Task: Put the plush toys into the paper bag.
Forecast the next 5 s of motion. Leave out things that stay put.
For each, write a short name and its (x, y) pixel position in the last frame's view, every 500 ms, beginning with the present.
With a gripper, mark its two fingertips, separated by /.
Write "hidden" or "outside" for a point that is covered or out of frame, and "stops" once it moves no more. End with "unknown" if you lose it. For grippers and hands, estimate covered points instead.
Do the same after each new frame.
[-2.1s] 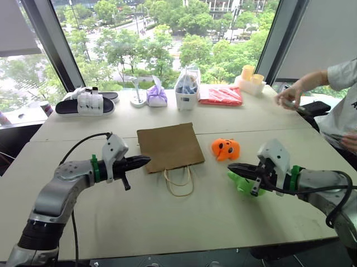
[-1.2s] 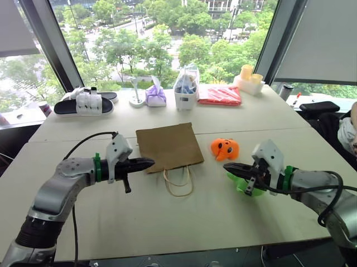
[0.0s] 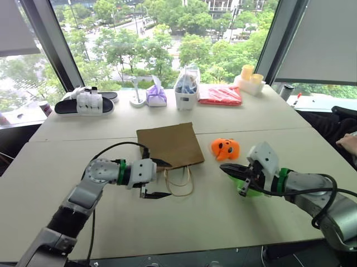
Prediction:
brown paper bag: (170, 148) (168, 146) (166, 144) (164, 142) (169, 150) (171, 151) (171, 151) (171, 150) stops
green plush toy: (247, 181) (246, 181) (244, 180) (243, 179) (243, 179) (244, 179) (247, 175) (204, 166) (169, 159) (167, 159) (164, 160)
left gripper: (172, 166)/(172, 194) (172, 140)/(173, 157) (168, 110)/(169, 119) (165, 80)/(165, 81) (181, 122)/(181, 124) (184, 129)/(185, 130) (186, 129)/(186, 131) (187, 126)/(187, 128) (188, 125)/(188, 126) (187, 127)/(188, 128) (187, 129)/(187, 131)
right gripper: (220, 167)/(220, 166) (204, 166)/(205, 164) (183, 163)/(185, 161) (162, 160)/(165, 157) (179, 165)/(184, 161) (221, 178)/(239, 166) (240, 177)/(251, 171) (195, 167)/(205, 162) (164, 158)/(173, 153) (187, 157)/(200, 147) (210, 155)/(227, 142)

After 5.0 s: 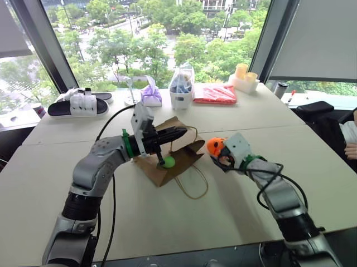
brown paper bag: (168, 152) (168, 152) (168, 152) (165, 151) (163, 151) (164, 151) (167, 150) (175, 148) (185, 146) (194, 143) (198, 145)
green plush toy: (164, 160) (164, 160) (164, 160) (164, 159) (163, 159) (164, 159) (166, 159) (175, 157) hidden hidden (195, 150)
orange plush toy: (221, 149) (222, 147) (234, 150) hidden (175, 151) (176, 151) (180, 151) (189, 149) (190, 145) (191, 141) (198, 142)
left gripper: (187, 129)/(187, 131) (185, 129)/(185, 131) (184, 127)/(184, 129) (186, 125)/(186, 127) (185, 124)/(185, 126) (186, 124)/(186, 126) (187, 125)/(187, 127) (186, 122)/(187, 124) (183, 114)/(184, 115) (180, 105)/(180, 106) (172, 115)/(181, 121)
right gripper: (210, 155)/(227, 142) (213, 149)/(224, 143) (228, 153)/(234, 146) (183, 154)/(189, 149) (166, 153)/(179, 144) (181, 165)/(199, 154) (196, 168)/(208, 162) (209, 160)/(211, 159) (214, 142)/(216, 141) (220, 124)/(221, 123) (217, 123)/(230, 119)

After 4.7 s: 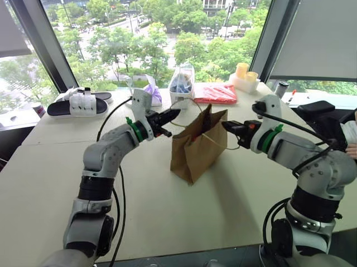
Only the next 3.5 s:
brown paper bag: (198, 145) (199, 145) (199, 145) (199, 145) (200, 145) (202, 141) (207, 153) (203, 165)
left gripper: (180, 109)/(180, 111) (166, 119)/(182, 128) (169, 136)/(180, 149) (176, 147)/(185, 162) (185, 148)/(193, 158) (190, 145)/(193, 146) (185, 149)/(187, 150) (178, 153)/(179, 166)
right gripper: (221, 123)/(223, 121) (214, 123)/(235, 117) (231, 143)/(240, 140) (225, 154)/(226, 153) (201, 154)/(203, 153) (213, 157)/(215, 156) (269, 164)/(270, 163) (268, 168)/(270, 166)

